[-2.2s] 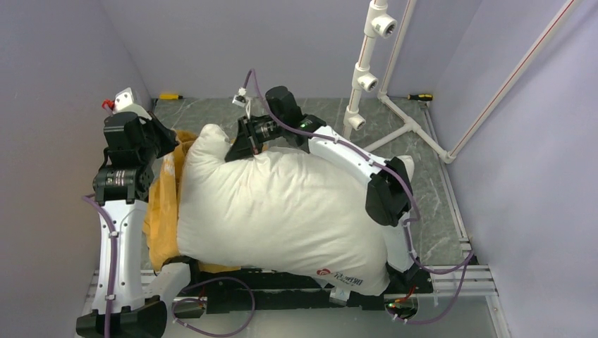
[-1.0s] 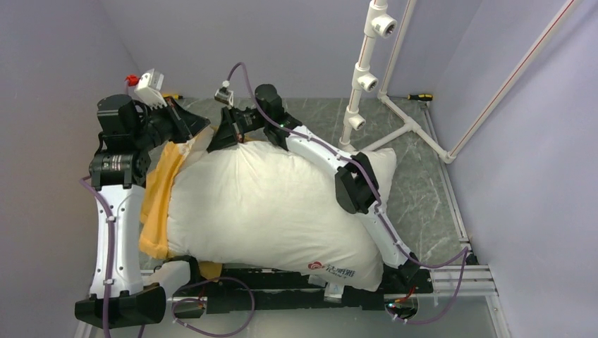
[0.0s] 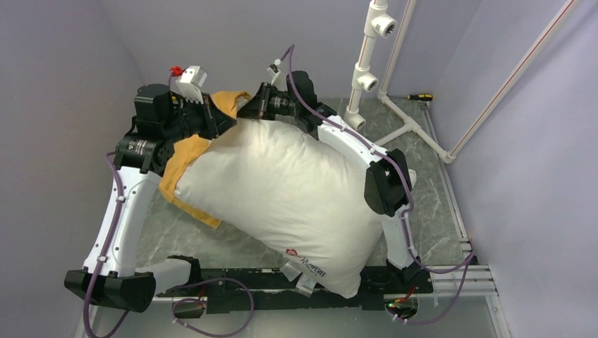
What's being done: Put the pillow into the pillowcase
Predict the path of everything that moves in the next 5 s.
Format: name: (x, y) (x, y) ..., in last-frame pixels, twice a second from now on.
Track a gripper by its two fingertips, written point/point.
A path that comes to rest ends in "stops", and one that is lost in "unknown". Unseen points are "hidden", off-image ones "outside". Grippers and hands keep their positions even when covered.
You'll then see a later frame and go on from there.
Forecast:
white pillow: (293, 194) (300, 194) (304, 193) (304, 193) (303, 193) (303, 192) (303, 190) stops
orange pillowcase: (199, 157) (219, 152) (226, 144) (227, 138) (226, 135) (225, 131) (223, 133) (221, 135) (219, 137) stops
robot's left gripper: (237, 121)/(237, 121) (270, 131)/(270, 131) (282, 129)/(282, 129) (229, 124)/(258, 132) (194, 159)/(218, 161) (200, 141)/(205, 141) (220, 142)/(220, 142) (240, 144)/(242, 145) (186, 162)/(215, 153) (175, 197)/(195, 176) (194, 186)/(195, 184)
robot's right gripper: (238, 113)/(238, 113) (252, 108)/(252, 108) (263, 101)/(263, 102) (265, 104)/(265, 104) (265, 105)/(265, 105) (265, 106)/(266, 106) (266, 102)/(266, 103) (268, 101)/(269, 102) (276, 96)/(295, 104) (267, 98)/(287, 101) (237, 158)/(257, 143)

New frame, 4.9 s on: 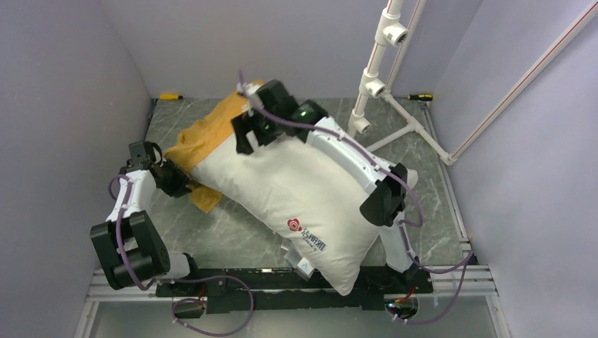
white pillow: (303, 186) (302, 186) (301, 184) (300, 183) (306, 185) (313, 188) (311, 188) (305, 186) (302, 190) (300, 194) (297, 198)
orange pillowcase: (214, 138) (216, 138) (216, 137) (216, 136) (221, 142) (221, 149) (218, 157) (215, 162) (210, 163) stops
robot's left gripper: (192, 189)/(196, 184) (206, 186)/(206, 186) (186, 208)/(200, 191) (202, 186)/(202, 186) (225, 174)/(225, 174) (260, 203)/(260, 203) (236, 201)/(255, 199) (209, 150)/(241, 148) (206, 97)/(230, 88) (229, 111)/(241, 104) (237, 98)/(237, 98)
robot's right gripper: (239, 151)/(259, 138) (231, 175)/(246, 156) (238, 160)/(238, 160) (240, 156)/(240, 156) (238, 145)/(238, 145) (232, 142)/(233, 142) (245, 129)/(267, 122) (265, 103)/(289, 101) (267, 130)/(267, 130) (258, 136)/(258, 136) (255, 140)/(255, 140)

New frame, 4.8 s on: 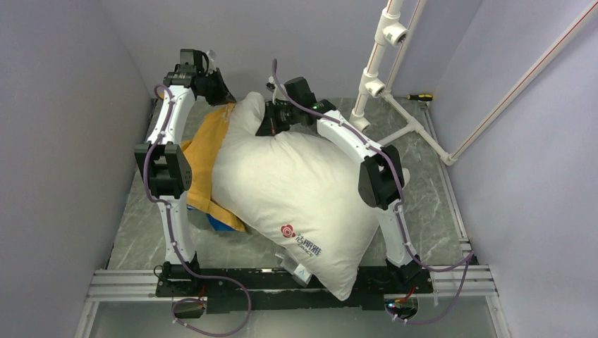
white pillow: (298, 195) (294, 206) (292, 209) (292, 209) (292, 208) (290, 210) (286, 207) (279, 201) (291, 202) (304, 205) (302, 206)
orange pillowcase: (208, 165) (210, 163) (205, 162) (204, 163) (204, 164) (202, 166) (198, 164) (194, 159) (205, 150) (215, 145) (214, 152)
robot's left gripper: (236, 101)/(236, 101) (245, 90)/(245, 90) (251, 88)/(251, 88) (247, 115)/(247, 115) (245, 109)/(245, 109) (233, 93)/(233, 93) (243, 91)/(243, 91) (244, 86)/(244, 86) (282, 130)/(282, 130) (341, 156)/(341, 156) (285, 168)/(304, 183)
robot's right gripper: (257, 137)/(257, 137) (242, 151)/(242, 151) (238, 156)/(238, 156) (244, 142)/(254, 139) (244, 116)/(251, 116) (242, 136)/(243, 136) (222, 126)/(222, 126) (221, 99)/(221, 99) (241, 115)/(241, 115) (251, 91)/(251, 91) (254, 116)/(254, 117)

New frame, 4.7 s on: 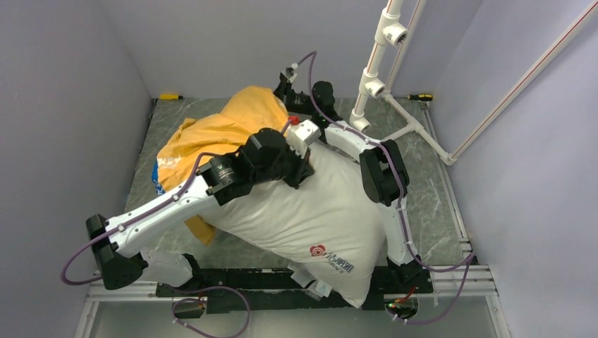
white pillow: (304, 205) (301, 207) (298, 208) (299, 209) (296, 211) (290, 213) (290, 216) (297, 219) (301, 221) (303, 221) (310, 214)
orange pillowcase: (215, 146) (213, 158) (212, 166) (217, 162) (202, 152) (180, 158) (183, 168) (186, 170) (185, 169) (180, 166) (183, 170)
robot's left gripper: (315, 171)/(315, 171) (259, 141)/(289, 155) (241, 102)/(271, 102) (244, 107)/(261, 103) (209, 78)/(209, 78) (147, 58)/(155, 36) (188, 124)/(215, 119) (177, 152)/(201, 148) (201, 158)/(201, 158) (149, 113)/(149, 113) (144, 123)/(166, 115)
robot's right gripper: (252, 108)/(252, 108) (253, 118)/(253, 118) (252, 119)/(252, 120) (246, 128)/(246, 128) (249, 130)/(249, 130) (254, 143)/(254, 143) (259, 151)/(260, 151) (288, 162)/(288, 161) (295, 166)/(295, 166) (297, 167)/(297, 167) (316, 149)/(316, 149)

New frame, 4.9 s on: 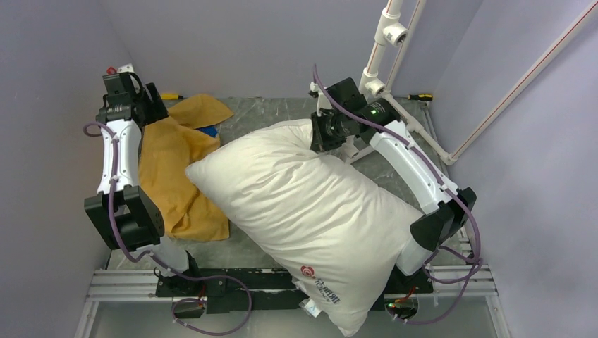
white pillow: (309, 215) (314, 208) (316, 203) (314, 202) (309, 204) (300, 208) (294, 210) (295, 208) (293, 210) (290, 205) (289, 191)
orange pillowcase: (182, 170) (186, 172) (188, 172) (188, 168) (187, 163) (186, 164) (183, 162) (184, 165) (184, 168) (184, 163) (185, 155)
robot's left gripper: (142, 121)/(164, 113) (183, 152)/(204, 152) (189, 172)/(205, 172) (189, 145)/(189, 145) (180, 127)/(180, 127) (184, 131)/(184, 131) (181, 130)/(181, 130) (179, 141)/(179, 141) (181, 141)/(181, 141) (185, 125)/(185, 125) (187, 110)/(187, 110)
robot's right gripper: (314, 152)/(314, 152) (325, 129)/(326, 129) (332, 120)/(332, 120) (326, 122)/(326, 122) (310, 124)/(310, 124) (273, 129)/(273, 129) (245, 124)/(245, 124) (237, 124)/(251, 129) (238, 140)/(249, 144) (245, 140)/(245, 141) (250, 105)/(250, 105)

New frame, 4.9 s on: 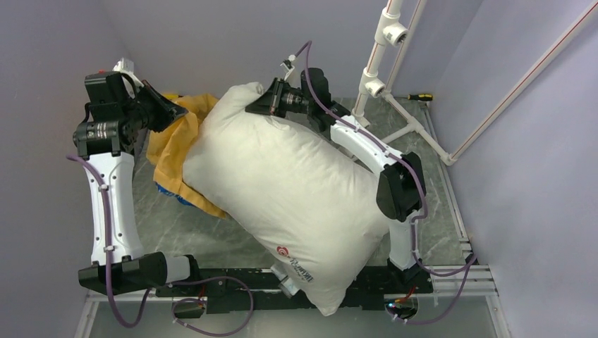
white pillow: (290, 190) (285, 194) (286, 209) (289, 225) (289, 225) (289, 225) (289, 226) (292, 226) (294, 226) (297, 222) (301, 210)
orange pillowcase: (185, 154) (180, 165) (176, 175) (175, 181) (177, 181) (179, 178) (181, 176) (183, 179) (184, 179) (186, 181) (191, 186)
robot's left gripper: (186, 110)/(186, 110) (193, 119)/(193, 119) (171, 165)/(190, 150) (180, 154)/(197, 146) (184, 188)/(191, 185) (171, 185)/(171, 185) (159, 126)/(167, 123) (179, 182)/(201, 183) (185, 185)/(199, 188) (191, 173)/(191, 173) (181, 143)/(181, 143)
robot's right gripper: (248, 108)/(248, 108) (236, 101)/(236, 102) (232, 162)/(232, 162) (243, 180)/(243, 180) (245, 180)/(245, 180) (247, 181)/(248, 181) (253, 183)/(253, 183) (267, 182)/(268, 182) (268, 183)/(268, 183) (269, 178)/(269, 178) (287, 139)/(288, 139)

